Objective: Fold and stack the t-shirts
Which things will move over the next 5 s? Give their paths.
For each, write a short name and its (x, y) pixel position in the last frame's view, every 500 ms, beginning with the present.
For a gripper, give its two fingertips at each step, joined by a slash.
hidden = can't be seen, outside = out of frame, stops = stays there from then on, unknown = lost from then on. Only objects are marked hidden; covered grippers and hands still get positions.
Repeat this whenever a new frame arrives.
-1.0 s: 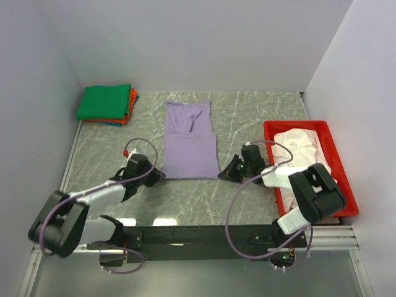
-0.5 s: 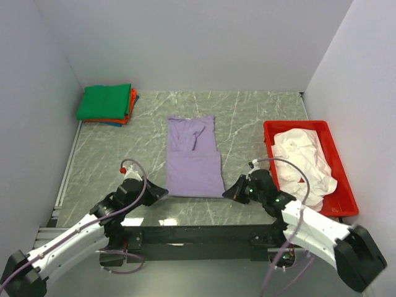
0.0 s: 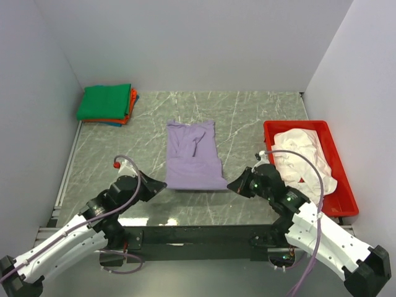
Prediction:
purple t-shirt: (194, 158) (194, 150) (193, 143) (193, 137) (193, 133) (191, 132) (191, 132) (191, 132) (191, 132) (188, 129) (164, 119)
robot's left gripper: (165, 184)/(165, 184) (167, 156)/(167, 156) (166, 129)/(166, 129) (167, 117)/(167, 117) (168, 115)/(168, 115) (151, 118)/(160, 108) (157, 130)/(166, 121) (158, 140)/(168, 131) (163, 139)/(170, 133) (168, 132)/(168, 132) (144, 109)/(144, 109)
robot's right gripper: (228, 186)/(228, 186) (229, 155)/(229, 155) (222, 126)/(222, 126) (218, 116)/(218, 116) (217, 108)/(217, 109) (219, 109)/(223, 112) (199, 121)/(204, 122) (196, 142)/(201, 143) (197, 143)/(201, 144) (198, 137)/(204, 138) (211, 146)/(218, 148)

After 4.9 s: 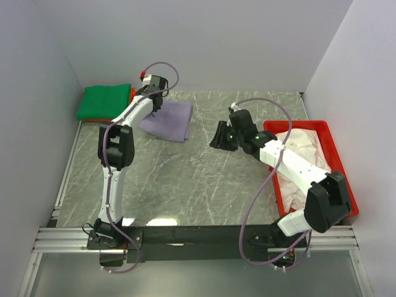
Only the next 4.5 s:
purple t-shirt: (167, 120) (145, 110) (130, 100) (124, 90) (120, 86) (115, 88) (108, 96) (104, 100) stops
robot's left gripper: (146, 110)/(147, 110) (127, 96)/(127, 96) (120, 81)/(120, 81) (117, 71)/(118, 71) (115, 68)/(116, 68) (102, 72)/(102, 72) (81, 80)/(87, 81) (85, 84)/(105, 80) (105, 98)/(123, 88) (150, 136)/(170, 133)
robot's right gripper: (210, 145)/(217, 146) (215, 151)/(222, 152) (218, 152)/(224, 153) (218, 153)/(224, 154) (217, 154)/(223, 155) (215, 156)/(221, 156) (208, 156)/(214, 156) (207, 155)/(214, 155) (214, 152)/(221, 152) (226, 158)/(233, 158)

